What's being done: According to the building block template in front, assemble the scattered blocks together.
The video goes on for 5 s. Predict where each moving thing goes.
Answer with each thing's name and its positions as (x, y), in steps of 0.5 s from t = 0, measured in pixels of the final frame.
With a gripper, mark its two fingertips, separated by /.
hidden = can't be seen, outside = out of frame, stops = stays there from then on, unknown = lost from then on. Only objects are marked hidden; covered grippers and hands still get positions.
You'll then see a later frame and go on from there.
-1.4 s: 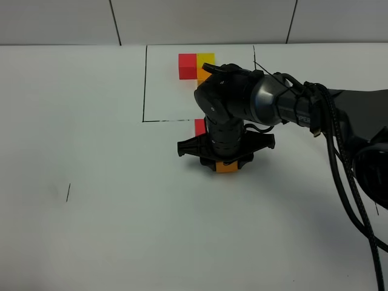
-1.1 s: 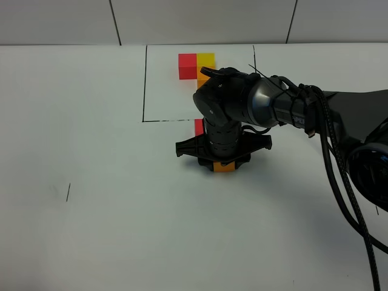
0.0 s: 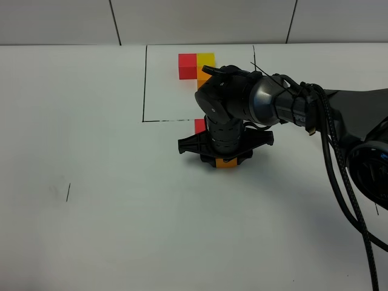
black robot gripper: (214, 164)/(239, 162) (216, 163)/(241, 161) (215, 163)/(240, 161) (214, 161)/(238, 160) (213, 161)/(238, 159) (213, 161)/(238, 159) (213, 160)/(238, 159) (213, 160)/(238, 158) (208, 159)/(245, 155) (200, 156)/(256, 147) (218, 154)/(285, 139)

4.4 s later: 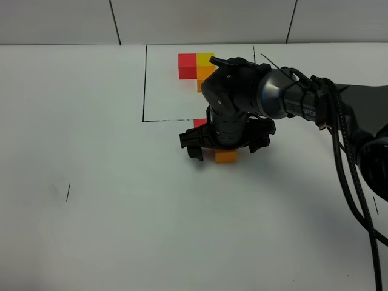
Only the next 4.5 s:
black robot gripper: (199, 158)/(254, 150) (207, 148)/(269, 134) (266, 175)/(348, 161) (356, 161)/(387, 152) outside outside outside outside outside outside

